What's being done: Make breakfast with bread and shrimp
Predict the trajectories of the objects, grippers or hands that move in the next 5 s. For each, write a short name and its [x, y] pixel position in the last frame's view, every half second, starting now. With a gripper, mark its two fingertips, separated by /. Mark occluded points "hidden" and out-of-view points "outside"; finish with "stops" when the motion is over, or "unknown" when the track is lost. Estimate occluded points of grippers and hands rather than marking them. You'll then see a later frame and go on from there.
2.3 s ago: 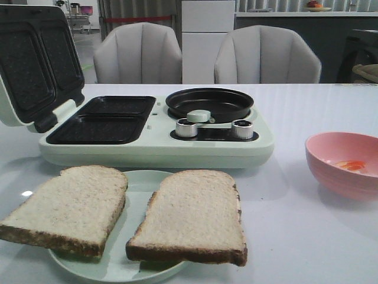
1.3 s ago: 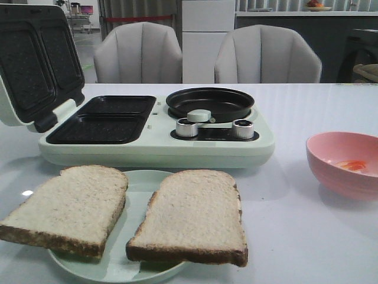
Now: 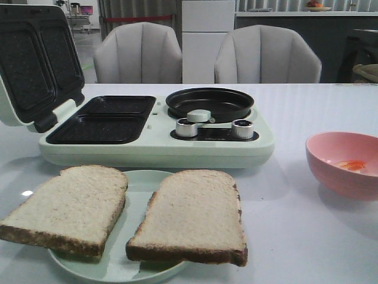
bread slice: [68, 209] [68, 209] [68, 209] [68, 209] [69, 209] [67, 194] [75, 107] [92, 29] [113, 41] [118, 78] [118, 95]
left gripper: outside outside outside [15, 186]/[12, 236] [45, 199]/[42, 231] [40, 189]/[39, 204] [35, 90]/[31, 109] [51, 10]/[46, 27] [89, 26]/[86, 40] [101, 68]/[98, 83] [103, 82]/[98, 109]

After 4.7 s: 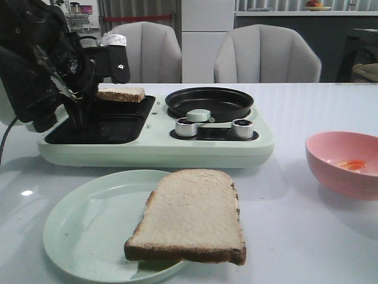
bread slice: [191, 217] [191, 217] [191, 217] [191, 217] [191, 217] [191, 217] [191, 217] [191, 217] [191, 217] [189, 209] [182, 166]
left gripper: [103, 86]/[99, 102] [97, 70]/[97, 99] [84, 41]/[93, 76] [36, 52]/[32, 114] outside outside outside outside outside outside outside
right gripper: outside outside outside outside outside outside outside outside [239, 201]/[287, 221] [194, 190]/[240, 212] [194, 144]/[216, 158]

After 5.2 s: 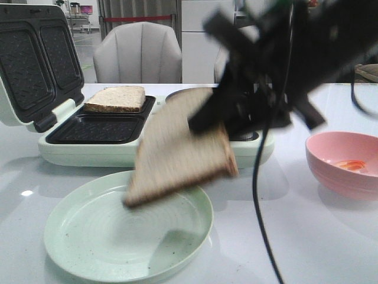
bread slice: [180, 149] [112, 43] [81, 75] [87, 111] [88, 116] [93, 122] stops
right gripper: [194, 126]/[207, 136] [129, 21]/[143, 35] [95, 62]/[107, 74] [99, 97]/[114, 113] [106, 91]/[130, 109] [131, 75]/[164, 85] [168, 24]/[206, 28] outside outside outside outside

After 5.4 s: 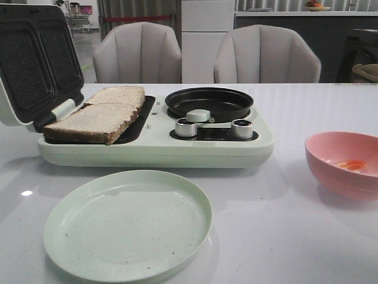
mint green sandwich maker lid: [35, 66] [35, 66] [37, 64] [68, 72] [100, 99] [101, 103] stops
pink bowl: [351, 165] [351, 165] [351, 165] [351, 165] [351, 165] [351, 165] [351, 165] [351, 165] [349, 156] [346, 145] [344, 134]
orange shrimp pieces: [350, 166] [350, 166] [350, 166] [350, 166] [350, 166] [350, 166] [350, 166] [350, 166] [346, 158] [342, 147] [338, 136]
left gripper: outside outside outside [33, 19]/[24, 30] [51, 8]/[38, 15] outside outside outside outside outside outside

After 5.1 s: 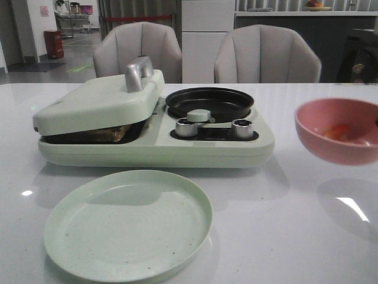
pink bowl: [343, 131] [270, 31] [236, 34] [227, 24] [224, 9] [224, 3] [223, 19] [237, 21] [302, 43] [370, 108] [368, 151]
orange shrimp pieces: [337, 134] [259, 45] [235, 55] [229, 49] [225, 35] [224, 27] [217, 57] [211, 96] [207, 106] stops
right gripper: [376, 123]/[377, 139] outside [211, 40]/[220, 34] [207, 29]/[215, 24] [203, 16]/[211, 12] [205, 8]/[213, 4] [202, 44]/[210, 37] [213, 20]/[220, 15] [220, 4]/[227, 1] outside outside

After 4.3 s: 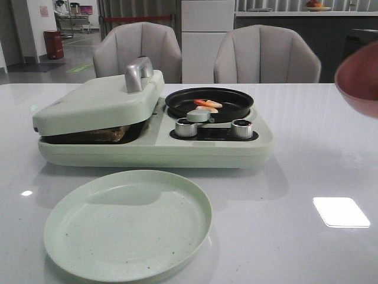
pink bowl: [371, 79] [370, 145] [367, 160] stops

